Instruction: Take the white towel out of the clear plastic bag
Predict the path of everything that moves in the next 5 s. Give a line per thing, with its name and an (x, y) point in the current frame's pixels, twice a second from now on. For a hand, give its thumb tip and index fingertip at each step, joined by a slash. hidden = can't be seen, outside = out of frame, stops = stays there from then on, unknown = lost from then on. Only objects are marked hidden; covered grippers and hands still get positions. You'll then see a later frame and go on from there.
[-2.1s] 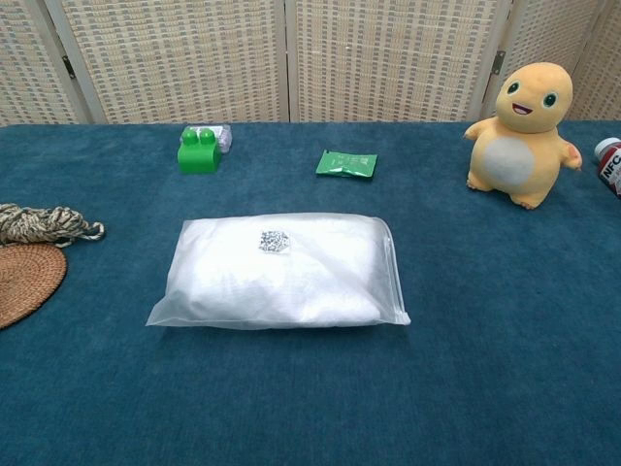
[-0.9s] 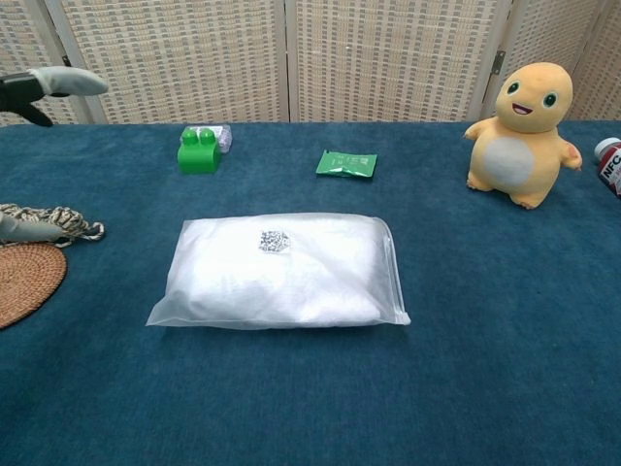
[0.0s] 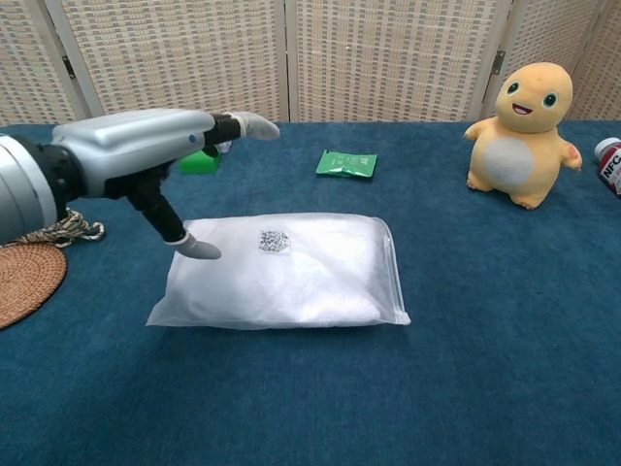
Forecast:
clear plastic zip bag: (281, 272) (281, 272) (281, 272) (281, 272) (281, 273) (295, 276) (307, 266) (313, 259) (332, 237) (349, 230) (367, 236)
white towel: (279, 271) (279, 271) (279, 271) (279, 271) (279, 272) (295, 274) (309, 265) (315, 258) (334, 235) (351, 228) (369, 234)
left robot hand: (219, 254)/(278, 134) (231, 281)/(288, 173) (242, 289)/(298, 193) (238, 292)/(287, 206) (235, 300)/(274, 219) (256, 301)/(293, 219) (278, 290)/(304, 218) (284, 281)/(310, 204) (297, 263)/(323, 175) (310, 257)/(335, 163) (322, 262)/(349, 164)
right robot hand: outside outside outside outside outside outside outside outside outside (582, 175)/(556, 102) (522, 184)/(491, 89)

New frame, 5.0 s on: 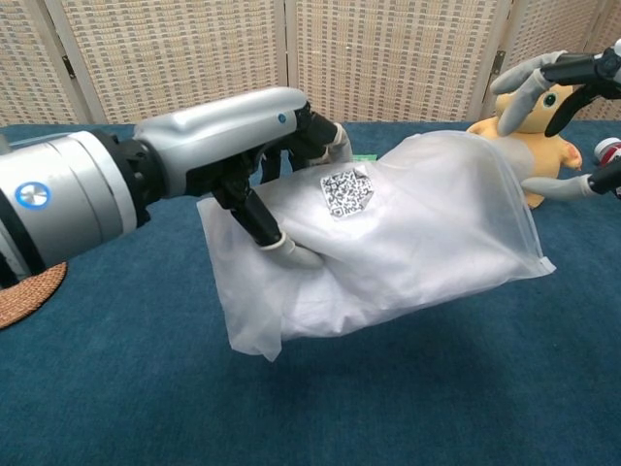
clear plastic zip bag: (367, 236) (381, 235) (384, 235) (376, 235) (375, 237) (358, 244) (342, 247) (365, 254) (376, 252) (383, 261) (383, 261)
white towel: (369, 234) (383, 233) (386, 233) (378, 234) (377, 236) (359, 243) (344, 244) (365, 250) (377, 249) (385, 256) (385, 256)
left robot hand: (322, 262)/(349, 164) (332, 260)/(357, 159) (335, 259)/(359, 156) (333, 260)/(358, 155) (331, 258)/(355, 156) (300, 269)/(324, 178) (257, 271)/(302, 153) (247, 282)/(295, 160) (245, 296)/(292, 217) (259, 329)/(301, 267) (277, 352)/(324, 297)
right robot hand: (522, 184)/(491, 89) (512, 197)/(467, 92) (507, 208)/(451, 93) (482, 210)/(425, 98) (470, 207)/(419, 116) (456, 186)/(415, 117) (425, 167)/(382, 107) (437, 169)/(398, 112) (456, 175)/(426, 121) (465, 188)/(436, 143) (467, 189)/(439, 143)

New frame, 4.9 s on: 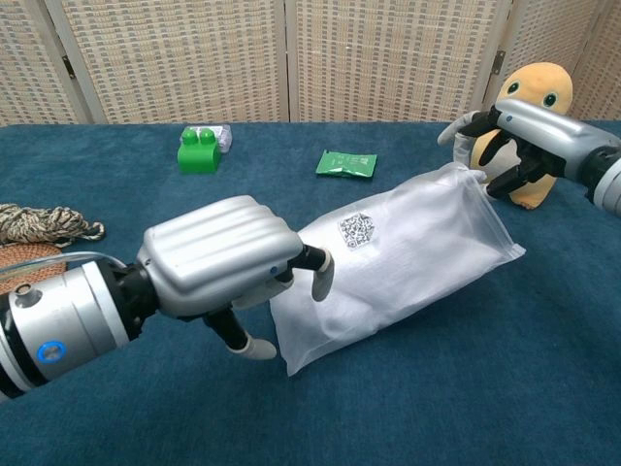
white towel: (385, 256) (386, 257) (387, 258) (387, 258) (387, 256) (389, 258) (389, 259) (392, 261) stops
left robot hand: (276, 352)/(318, 300) (283, 349)/(345, 283) (298, 368)/(364, 299) (284, 373)/(329, 324) (284, 367)/(329, 319) (279, 367)/(330, 317) (277, 362)/(324, 315) (281, 367)/(326, 322) (289, 365)/(321, 327) (297, 363)/(324, 328) (311, 345)/(323, 330)
right robot hand: (467, 188)/(439, 143) (468, 190)/(440, 146) (470, 192)/(441, 149) (470, 192)/(441, 148) (471, 189)/(442, 146) (474, 191)/(446, 149) (474, 193)/(445, 150) (475, 199)/(448, 157) (474, 202)/(447, 161) (474, 204)/(447, 164) (475, 206)/(448, 166)

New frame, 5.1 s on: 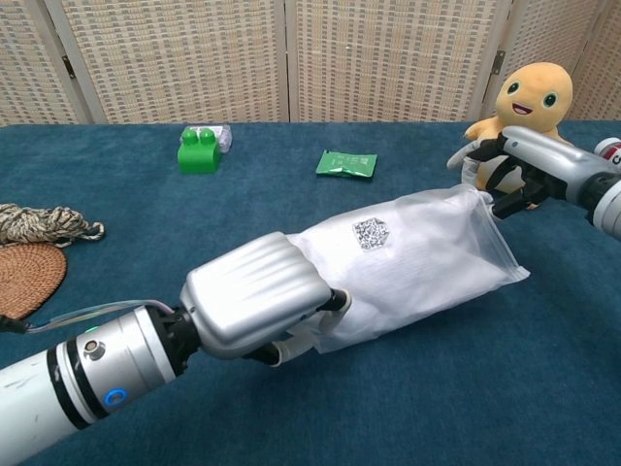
clear plastic zip bag: (393, 267) (394, 260) (375, 243) (344, 229) (304, 209) (265, 231) (232, 232) (216, 227) (215, 231) (218, 244) (218, 245)
white towel: (395, 265) (397, 259) (390, 240) (402, 217) (417, 189) (438, 200) (436, 199) (432, 201) (433, 212) (437, 219) (442, 224)
left robot hand: (314, 341)/(323, 331) (312, 325)/(316, 320) (278, 293)/(280, 290) (238, 264)/(241, 260) (183, 232)/(186, 229) (147, 222)/(151, 219) (116, 211)/(120, 208) (101, 202)/(105, 200) (104, 215)/(120, 182) (109, 226)/(138, 149) (98, 184)/(115, 107)
right robot hand: (475, 207)/(448, 167) (481, 198)/(453, 156) (486, 173)/(461, 128) (499, 147)/(476, 101) (514, 119)/(493, 74) (532, 102)/(510, 57) (514, 91)/(493, 47) (504, 92)/(484, 49) (501, 112)/(479, 50) (514, 127)/(492, 36) (548, 138)/(527, 36)

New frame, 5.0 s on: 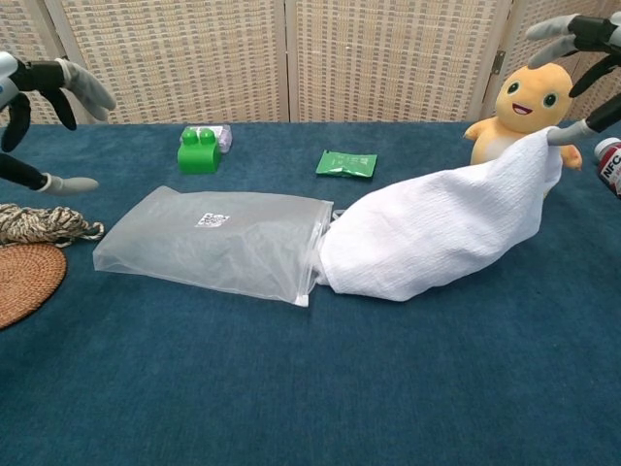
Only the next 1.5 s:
white towel: (442, 224) (452, 236) stops
left robot hand: (98, 184)/(115, 107) (70, 170)/(84, 90) (46, 158)/(52, 80) outside
right robot hand: (548, 138)/(527, 36) (571, 145)/(555, 38) (585, 136)/(576, 22) outside

